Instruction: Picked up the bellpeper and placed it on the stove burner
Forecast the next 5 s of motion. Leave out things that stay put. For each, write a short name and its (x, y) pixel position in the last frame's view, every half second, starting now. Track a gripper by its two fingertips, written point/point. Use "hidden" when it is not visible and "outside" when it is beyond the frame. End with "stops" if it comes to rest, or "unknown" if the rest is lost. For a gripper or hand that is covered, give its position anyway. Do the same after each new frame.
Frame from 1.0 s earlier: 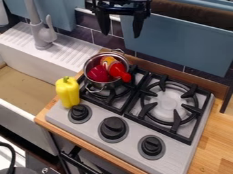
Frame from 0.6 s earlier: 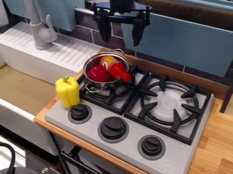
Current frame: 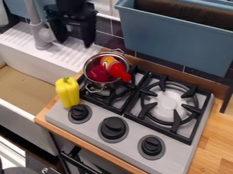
yellow bell pepper: (68, 92) (68, 92) (68, 92) (68, 92) (68, 92) (68, 92) (69, 92) (72, 92) (72, 88) (90, 86) (124, 87)
black robot gripper: (62, 43)/(88, 48) (49, 54)/(73, 60) (51, 70)/(75, 76) (51, 86)/(74, 93) (53, 80)/(77, 86) (56, 80)/(78, 85) (63, 81)/(73, 84) (58, 80)/(65, 82) (53, 76)/(60, 78) (71, 73)/(78, 75) (105, 75)/(112, 77)

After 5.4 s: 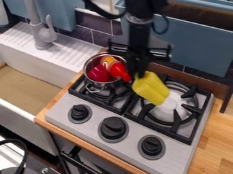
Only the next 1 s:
yellow bell pepper: (151, 88) (160, 86) (166, 86)
black robot gripper: (133, 77)/(140, 78) (143, 77)/(151, 78) (150, 77)/(158, 78)

